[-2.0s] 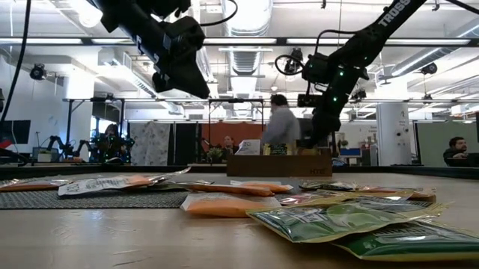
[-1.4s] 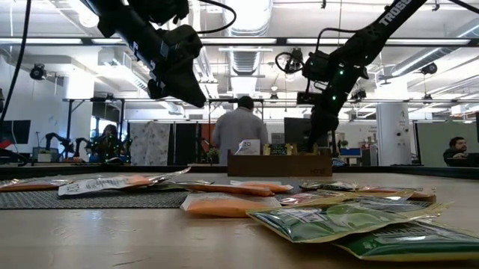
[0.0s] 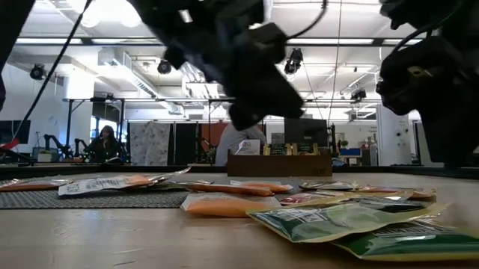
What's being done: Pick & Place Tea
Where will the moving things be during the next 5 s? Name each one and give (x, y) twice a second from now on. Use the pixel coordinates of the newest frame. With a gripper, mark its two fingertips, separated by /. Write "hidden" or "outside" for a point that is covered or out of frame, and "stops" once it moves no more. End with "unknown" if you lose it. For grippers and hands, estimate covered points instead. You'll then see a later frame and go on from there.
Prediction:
red and yellow tea packet: (397, 194) (397, 194) (395, 193) (395, 192) (406, 189) (404, 185) (356, 134) (339, 136) (322, 138) (309, 142) (308, 151)
green tea packet: (329, 185) (329, 185) (327, 185) (323, 185) (322, 185) stops
robot's left gripper: (300, 112)/(301, 104) (373, 178)/(379, 171) (368, 195)/(374, 189) (378, 172)/(385, 166) (378, 200)/(385, 195) (376, 192)/(383, 187) (319, 75)/(324, 68) (239, 51)/(242, 45) (217, 58)/(219, 52) (220, 63)/(223, 58) (219, 66)/(222, 61)
robot's right gripper: (442, 163)/(454, 170) (431, 166)/(442, 175) (428, 177)/(440, 187) (427, 178)/(439, 188) (427, 180)/(438, 190) (413, 174)/(414, 175) (364, 119)/(364, 119) (321, 115)/(321, 115) (310, 130)/(310, 130) (311, 131)/(311, 131) (313, 140)/(313, 140)

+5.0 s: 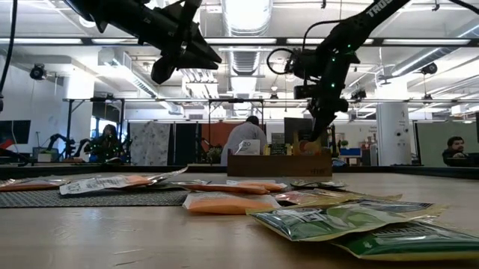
robot's left gripper: (219, 66)/(222, 61) (218, 67)/(221, 62) (218, 68)/(221, 63) (218, 68)/(221, 63) (220, 67)/(223, 61) (211, 76)/(212, 69) (236, 101)/(237, 94) (282, 85)/(284, 78) (279, 99)/(282, 93) (295, 136)/(297, 133) (292, 179)/(293, 176)
robot's right gripper: (313, 140)/(313, 140) (314, 145)/(314, 145) (316, 143)/(315, 142) (311, 110)/(312, 110) (321, 122)/(322, 124) (338, 154)/(342, 157) (345, 159)/(352, 165) (378, 161)/(384, 168) (393, 172)/(406, 181) (371, 163)/(384, 174) (350, 180)/(364, 190)

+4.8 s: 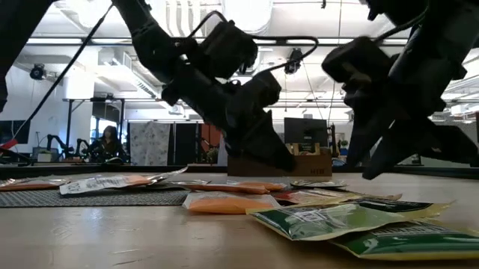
green tea packet: (319, 184) (319, 184) (308, 181) (288, 167) (316, 140) (316, 119) (313, 99) (319, 84) (314, 70) (334, 87) (322, 76)
robot's left gripper: (293, 168)/(295, 165) (291, 180)/(292, 178) (291, 180)/(292, 177) (292, 175)/(293, 173) (289, 118)/(292, 114) (311, 76)/(314, 70) (304, 96)/(307, 90) (302, 99)/(306, 93) (297, 105)/(301, 100) (305, 92)/(308, 87) (305, 92)/(308, 87)
robot's right gripper: (353, 166)/(366, 176) (336, 181)/(351, 191) (317, 176)/(325, 181) (298, 161)/(298, 161) (325, 133)/(325, 133) (318, 105)/(318, 105) (313, 86)/(313, 86) (307, 75)/(307, 75) (313, 70)/(313, 70) (319, 74)/(319, 74) (304, 65)/(304, 65)

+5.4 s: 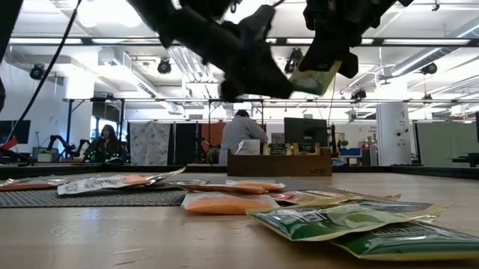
green tea packet: (315, 75) (296, 84) (281, 122) (277, 148) (282, 154) (283, 158) (274, 157) (271, 159) stops
robot's left gripper: (290, 93)/(294, 88) (228, 56)/(231, 52) (191, 70)/(194, 66) (173, 86)/(175, 81) (176, 85)/(179, 81) (176, 86)/(179, 82) (176, 86)/(179, 82) (176, 86)/(179, 82) (176, 86)/(179, 82) (136, 140)/(139, 136) (141, 155)/(141, 149)
robot's right gripper: (301, 71)/(301, 71) (285, 80)/(285, 80) (267, 116)/(267, 116) (264, 139)/(264, 139) (277, 142)/(277, 142) (275, 146)/(275, 146) (265, 147)/(265, 147) (261, 147)/(260, 146) (267, 133)/(266, 131) (244, 117)/(244, 121) (207, 121)/(211, 130)

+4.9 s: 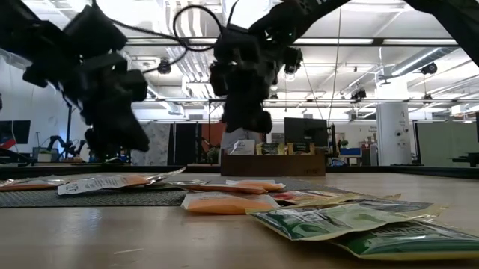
red and yellow tea packet: (156, 178) (167, 178) (185, 179) (184, 177) (183, 176) (186, 179) (187, 178) (201, 153) (244, 128) (281, 121) (303, 137)
white and orange tea packet: (107, 185) (119, 182) (137, 177) (145, 175) (154, 175) (156, 178) (157, 178) (157, 183) stops
orange tea packet: (231, 203) (244, 203) (265, 203) stops
light green tea packet: (341, 222) (349, 222) (362, 221) stops
grey mesh mat: (142, 191) (154, 191) (172, 191) stops
robot's left gripper: (146, 148)/(147, 142) (137, 188)/(136, 184) (157, 189)/(157, 185) (161, 186)/(161, 181) (169, 181)/(170, 177) (170, 180)/(171, 176) (172, 178)/(172, 173) (176, 169)/(177, 164) (182, 164)/(183, 159) stops
robot's right gripper: (224, 121)/(227, 129) (198, 147)/(208, 161) (199, 157)/(213, 173) (200, 160)/(214, 176) (192, 157)/(199, 165) (202, 169)/(212, 178) (204, 171)/(206, 173) (191, 139)/(191, 139) (246, 118)/(246, 118) (281, 111)/(281, 111) (293, 134)/(293, 134)

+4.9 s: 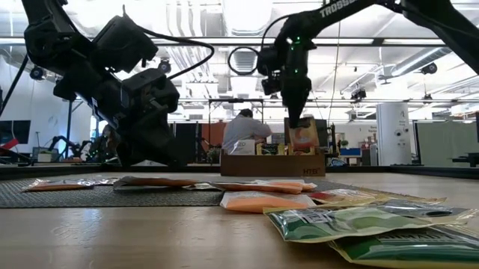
red and yellow tea packet: (303, 137) (302, 140) (300, 138) (299, 137) (301, 147) (301, 150) (302, 152) (303, 150) (305, 148) (306, 146) (306, 151)
robot's right gripper: (293, 129)/(293, 129) (285, 137)/(285, 137) (279, 131)/(279, 131) (285, 129)/(285, 129) (289, 140)/(289, 140) (290, 144)/(290, 144) (292, 146)/(292, 146) (288, 146)/(288, 146) (289, 140)/(289, 140) (293, 136)/(293, 136) (291, 142)/(291, 142)

